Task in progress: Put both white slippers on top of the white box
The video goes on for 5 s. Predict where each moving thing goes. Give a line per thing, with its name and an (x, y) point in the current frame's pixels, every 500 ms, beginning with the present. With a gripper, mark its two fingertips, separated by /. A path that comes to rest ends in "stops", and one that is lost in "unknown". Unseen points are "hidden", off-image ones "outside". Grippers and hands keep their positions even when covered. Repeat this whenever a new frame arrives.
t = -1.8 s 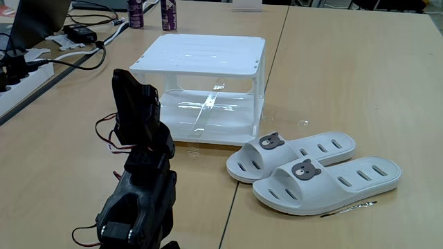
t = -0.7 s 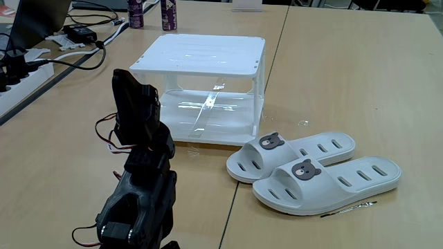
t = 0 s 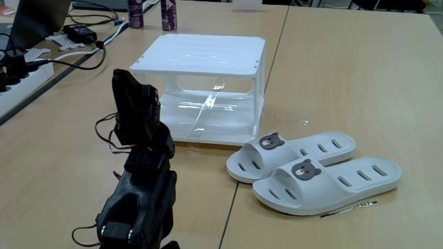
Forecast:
white slipper with bear: (291, 156) (291, 156) (291, 156) (291, 156) (291, 156) (291, 156) (293, 156) (296, 154) (304, 125) (311, 84) (299, 39)
gripper: (118, 75)/(118, 75) (132, 52)/(132, 52) (191, 85)/(191, 85) (198, 142)/(198, 142) (245, 155)/(245, 155) (257, 141)/(253, 153) (266, 136)/(264, 147) (284, 131)/(281, 142) (290, 131)/(289, 131) (296, 56)/(296, 57) (281, 16)/(281, 17)

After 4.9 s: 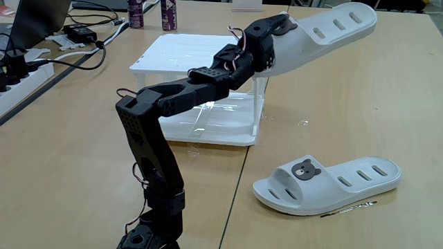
white slipper with bear: (311, 40) (251, 35) (192, 30) (157, 30) (160, 39) (161, 46) stops
gripper: (287, 17)/(287, 18) (172, 6)/(172, 7) (143, 10)/(143, 11) (160, 13)/(160, 14) (159, 9)/(157, 19) (163, 22)/(161, 38) (164, 13)/(160, 33) (162, 21)/(159, 43) (167, 10)/(165, 21) (207, 75)/(207, 75) (235, 139)/(235, 139)

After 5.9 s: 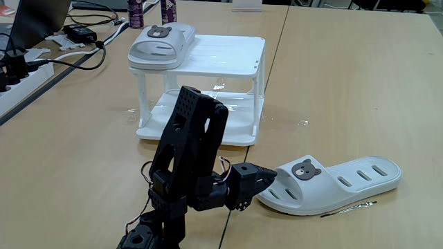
white slipper with bear: (325, 185) (325, 184) (325, 183) (330, 176) (345, 135) (338, 75) (284, 29) (232, 32) (222, 40) (220, 45) (219, 48)
gripper: (277, 175)/(277, 175) (297, 157)/(293, 174) (326, 154)/(322, 169) (326, 157)/(326, 157) (354, 105)/(354, 105) (343, 47)/(343, 47) outside (229, 5)/(229, 5) (218, 13)/(218, 13) (217, 18)/(216, 27) (219, 23)/(216, 38)

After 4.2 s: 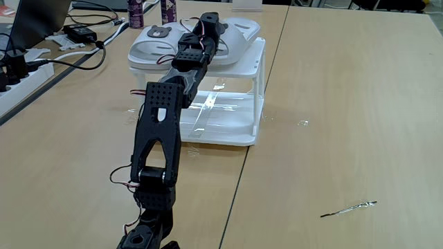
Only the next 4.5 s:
gripper: (217, 14)/(217, 14) (218, 26)/(215, 38) (218, 23)/(213, 41) (207, 11)/(203, 29) outside (148, 9)/(148, 9) (123, 68)/(123, 68) (119, 76)/(119, 76) stops

